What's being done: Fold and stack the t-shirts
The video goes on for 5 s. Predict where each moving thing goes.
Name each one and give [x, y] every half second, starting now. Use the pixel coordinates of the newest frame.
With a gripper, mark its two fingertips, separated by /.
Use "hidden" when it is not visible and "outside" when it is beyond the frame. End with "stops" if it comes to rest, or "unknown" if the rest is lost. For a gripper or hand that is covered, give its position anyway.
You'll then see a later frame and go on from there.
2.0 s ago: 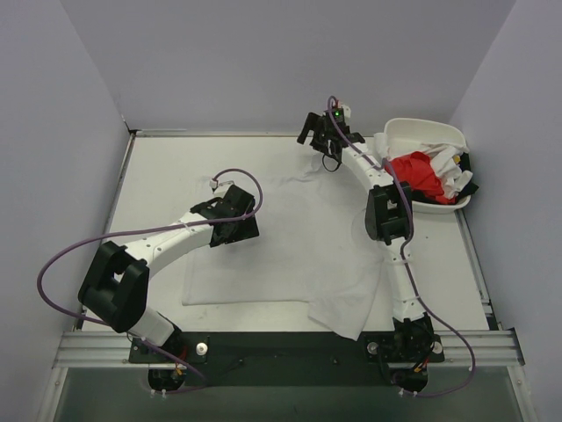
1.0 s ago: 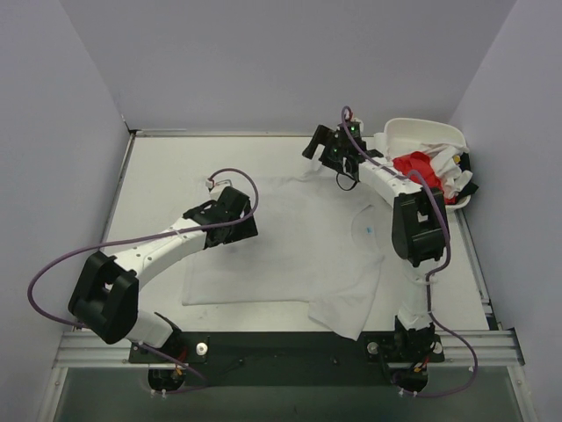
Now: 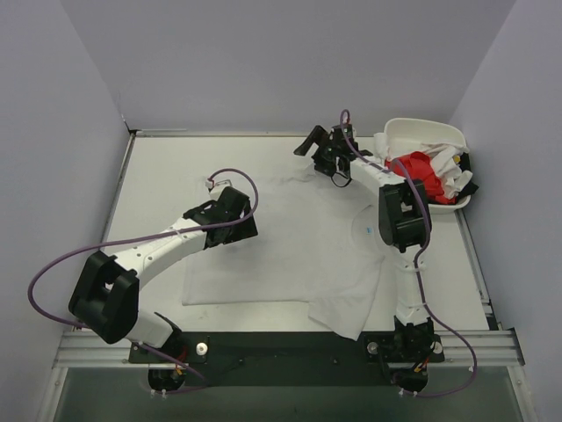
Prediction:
robot's right gripper: [296, 152]/[314, 167] [283, 141]/[298, 157] [298, 125]/[319, 135] [307, 158]/[330, 168] [304, 172]/[327, 182] [300, 167]/[322, 178] [298, 162]/[319, 173] [290, 156]/[312, 167] [283, 140]/[302, 152] [283, 124]/[296, 141] [314, 143]/[337, 155]

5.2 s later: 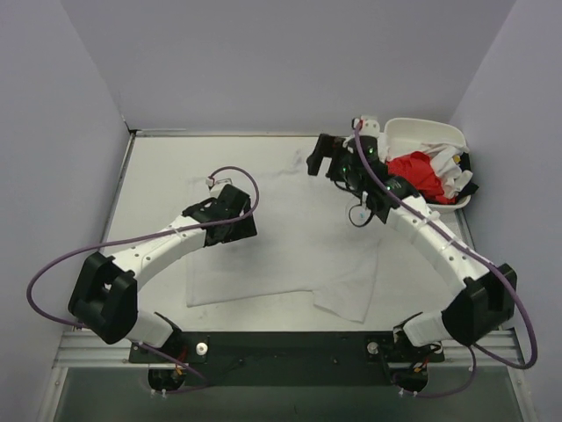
robot's left gripper: [221, 238]/[249, 232] [191, 262]/[218, 249] [191, 295]/[213, 276] [180, 307]/[201, 289] [182, 305]/[201, 286] [183, 310]/[201, 291] [185, 306]/[197, 294] [192, 296]/[192, 296] [194, 277]/[194, 277] [198, 273]/[198, 273] [199, 276]/[199, 276]
robot's right gripper: [310, 161]/[341, 165] [350, 244]/[382, 251] [351, 250]/[384, 256] [342, 252]/[374, 256] [336, 255]/[368, 257] [336, 257]/[368, 259] [336, 258]/[367, 260] [337, 260]/[369, 262] [344, 271]/[376, 275] [349, 303]/[373, 312] [345, 312]/[367, 321]

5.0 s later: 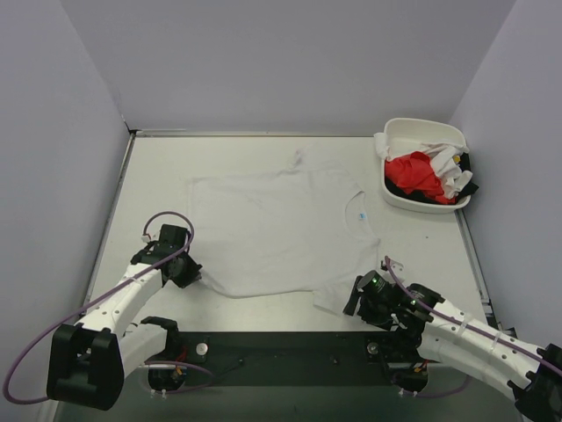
white t-shirt: [287, 232] [287, 232] [287, 232] [286, 231] [285, 228] [284, 221] [284, 219] [283, 217] [283, 219] stops
robot's left gripper: [198, 277]/[198, 277] [197, 276]/[197, 276] [195, 275]/[195, 275] [190, 269]/[190, 269] [182, 263]/[182, 263] [181, 259]/[181, 259] [179, 249]/[179, 249] [178, 239]/[178, 239] [190, 238]/[190, 238] [195, 238]/[195, 238] [190, 238]/[190, 238]
robot's right gripper: [345, 312]/[367, 321] [353, 313]/[362, 318] [359, 312]/[361, 313] [360, 300]/[362, 301] [358, 277]/[360, 278] [373, 260]/[375, 261] [375, 261]/[377, 261] [366, 243]/[369, 243] [362, 236]/[365, 237] [366, 234]/[368, 234] [357, 232]/[359, 233]

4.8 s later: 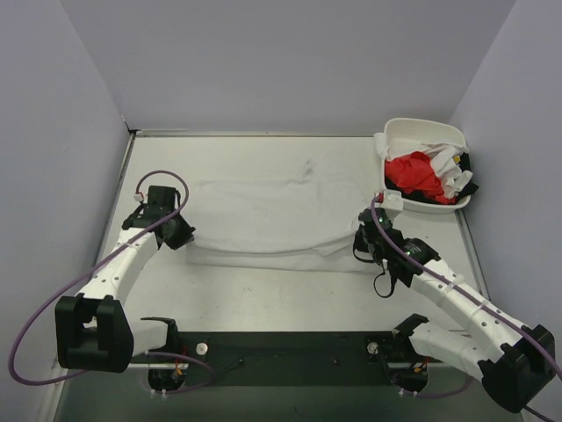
robot's left gripper: [191, 238]/[191, 238] [191, 239]/[191, 239] [193, 237]/[193, 237] [194, 237]/[194, 237] [182, 243]/[202, 226] [204, 240]/[226, 225] [211, 251]/[234, 238] [215, 251]/[237, 238] [215, 247]/[237, 235] [216, 246]/[238, 233] [216, 241]/[238, 229]
robot's right gripper: [359, 233]/[361, 234] [357, 227]/[360, 227] [354, 226]/[356, 227] [347, 214]/[350, 215] [331, 206]/[360, 213] [318, 222]/[350, 224] [302, 245]/[333, 242] [288, 257]/[318, 252] [286, 260]/[315, 255] stops

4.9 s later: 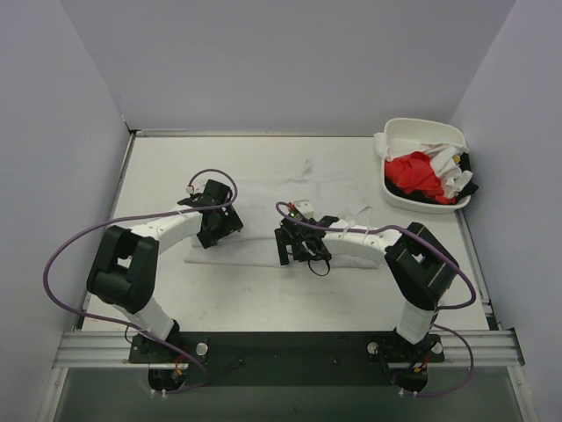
robot's left gripper: [216, 243]/[238, 230] [212, 227]/[233, 214] [215, 209]/[237, 196] [221, 247]/[245, 236] [226, 251]/[249, 241] [227, 255]/[250, 245] [226, 258]/[249, 248] [226, 257]/[249, 247] [227, 256]/[249, 246] [226, 257]/[249, 247] [224, 260]/[246, 250]
robot's right gripper: [286, 260]/[315, 255] [285, 261]/[314, 255] [285, 260]/[315, 254] [299, 229]/[331, 229] [303, 227]/[333, 232] [300, 227]/[329, 234] [299, 228]/[328, 235] [298, 228]/[327, 236] [296, 231]/[324, 238] [290, 219]/[319, 225] [298, 200]/[326, 205]

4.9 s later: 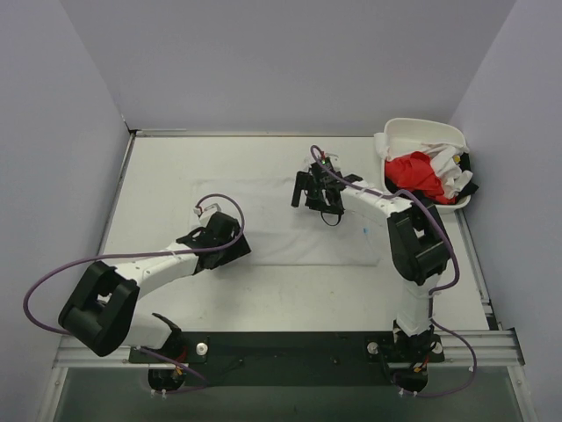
white t-shirt: [282, 219] [282, 220] [282, 220] [282, 220] [282, 220] [282, 220] [282, 220] [282, 220] [282, 230] [282, 248] [284, 259]
robot's left gripper: [225, 259]/[247, 249] [215, 237]/[241, 226] [185, 260]/[207, 244] [186, 269]/[206, 252] [187, 225]/[205, 208] [215, 230]/[237, 220] [226, 244]/[249, 239] [223, 248]/[246, 244] [223, 258]/[247, 254] [217, 285]/[241, 279] [222, 294]/[246, 288]
robot's right gripper: [295, 204]/[323, 210] [338, 203]/[370, 210] [353, 230]/[385, 240] [350, 235]/[381, 245] [334, 198]/[363, 209] [315, 228]/[346, 230] [312, 247]/[343, 246] [315, 252]/[345, 251] [315, 261]/[346, 261] [316, 287]/[349, 288] [314, 304]/[347, 306]

